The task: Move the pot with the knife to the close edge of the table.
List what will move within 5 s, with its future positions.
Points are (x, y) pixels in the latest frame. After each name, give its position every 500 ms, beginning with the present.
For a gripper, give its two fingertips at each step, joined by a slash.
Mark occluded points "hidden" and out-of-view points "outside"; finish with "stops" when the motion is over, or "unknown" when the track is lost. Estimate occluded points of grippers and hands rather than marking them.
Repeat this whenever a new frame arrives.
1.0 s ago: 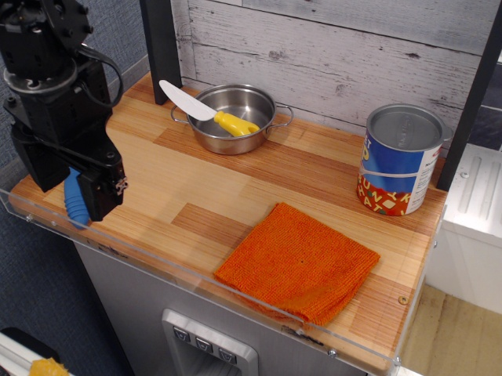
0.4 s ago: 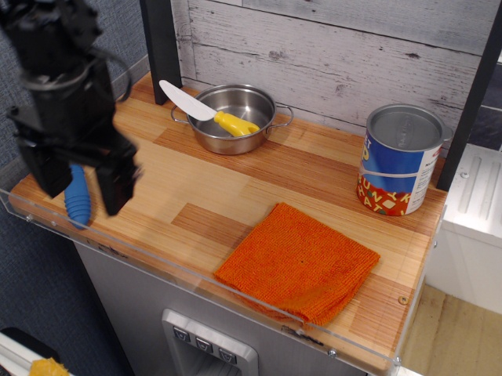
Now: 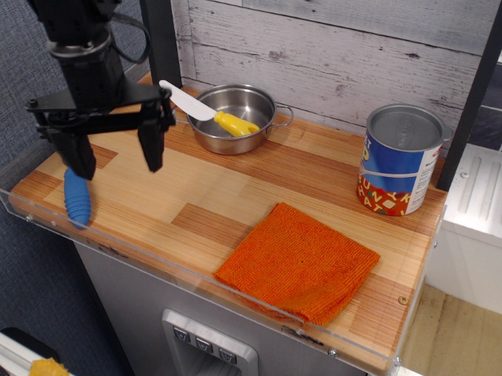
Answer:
small steel pot: (232, 119) (232, 119) (232, 119) (232, 119) (232, 119) (231, 122) (228, 123) (206, 120) (201, 131) (186, 161) (168, 189)
yellow-handled toy knife: (209, 110) (209, 110) (209, 110) (209, 110) (209, 110) (208, 113) (206, 114) (183, 108) (178, 118) (163, 150) (146, 177)
black robot gripper: (87, 179)/(155, 171) (133, 164)/(184, 135) (169, 152)/(206, 122) (185, 160)/(218, 131) (191, 168)/(221, 137) (200, 163)/(217, 141) (206, 157)/(214, 143) (181, 157)/(189, 142) (170, 172)/(180, 156) (152, 205)/(163, 189) (134, 234)/(146, 217)

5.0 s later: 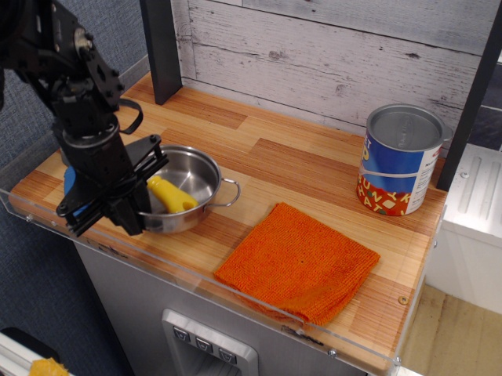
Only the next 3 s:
small steel pot: (168, 189) (162, 196) (166, 200) stops
yellow-handled toy knife: (146, 177) (141, 185) (147, 187) stops
black robot gripper: (134, 234)/(146, 217) (129, 242)/(141, 225) (136, 246)/(147, 228) (121, 246)/(155, 218) (96, 244)/(153, 202) (128, 176)/(200, 162) (189, 125)/(257, 132)

